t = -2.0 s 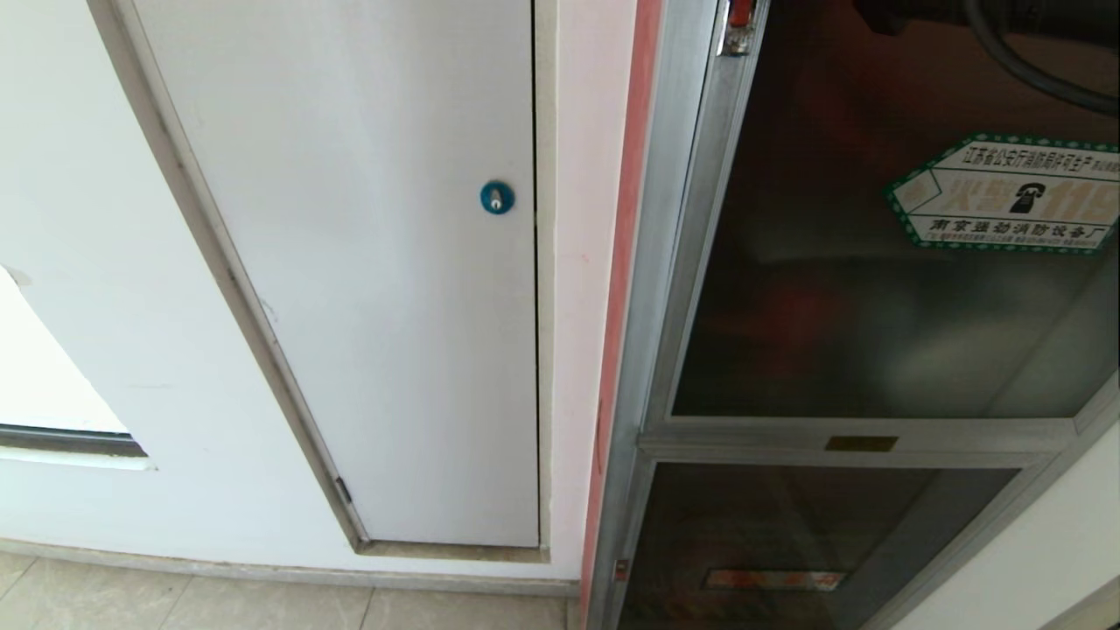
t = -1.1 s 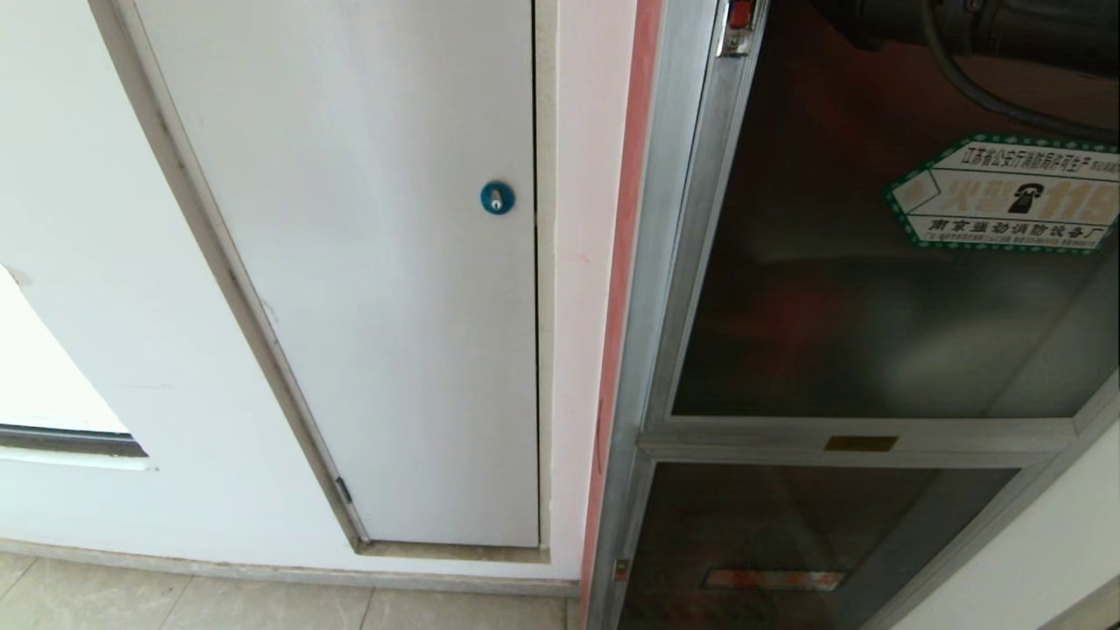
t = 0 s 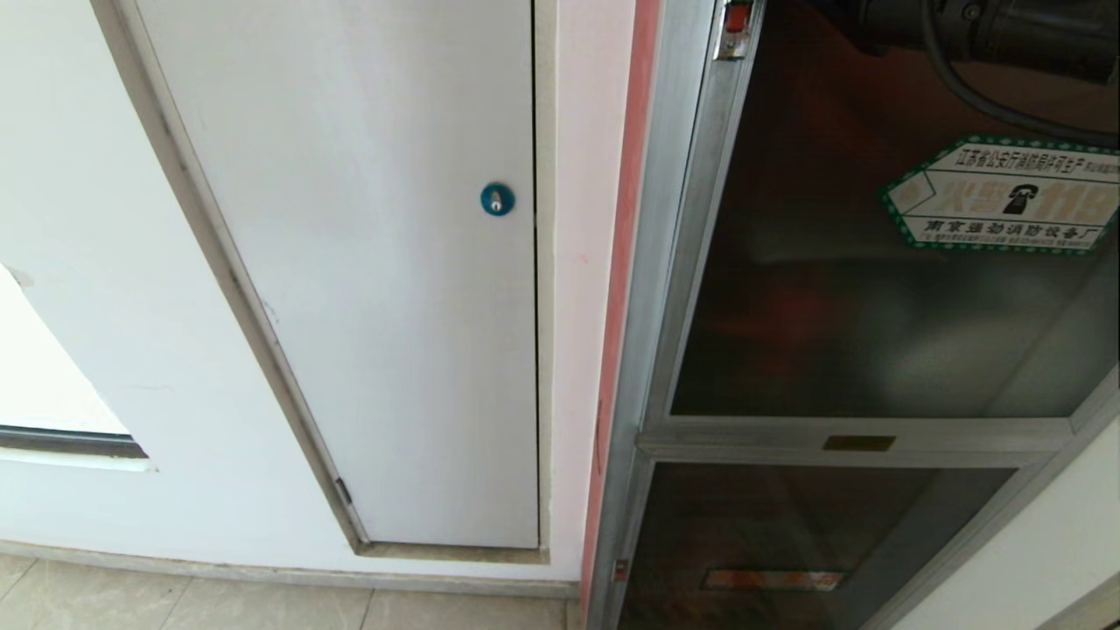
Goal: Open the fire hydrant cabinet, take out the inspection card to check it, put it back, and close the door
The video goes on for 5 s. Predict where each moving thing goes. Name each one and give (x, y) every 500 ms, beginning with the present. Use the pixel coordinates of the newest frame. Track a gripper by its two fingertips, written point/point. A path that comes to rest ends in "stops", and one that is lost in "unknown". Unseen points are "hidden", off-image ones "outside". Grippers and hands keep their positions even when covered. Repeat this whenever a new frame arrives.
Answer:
black robot gripper: outside outside (728, 0)/(733, 0) (725, 2)/(730, 0) (724, 6)/(729, 3) (721, 37)/(723, 25) (722, 44)/(726, 33) outside outside outside outside

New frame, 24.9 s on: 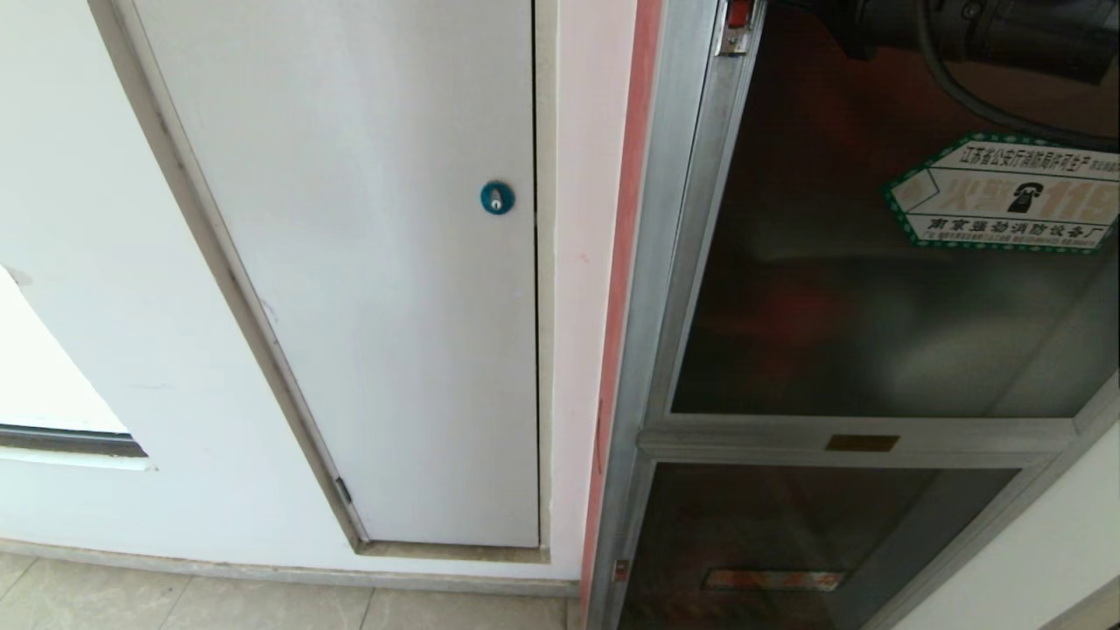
black robot gripper: outside outside (731, 2)/(737, 0) (730, 2)/(735, 0) (727, 5)/(732, 1) (725, 10)/(728, 1) (730, 9)/(733, 0) (764, 2)/(769, 0) outside outside outside

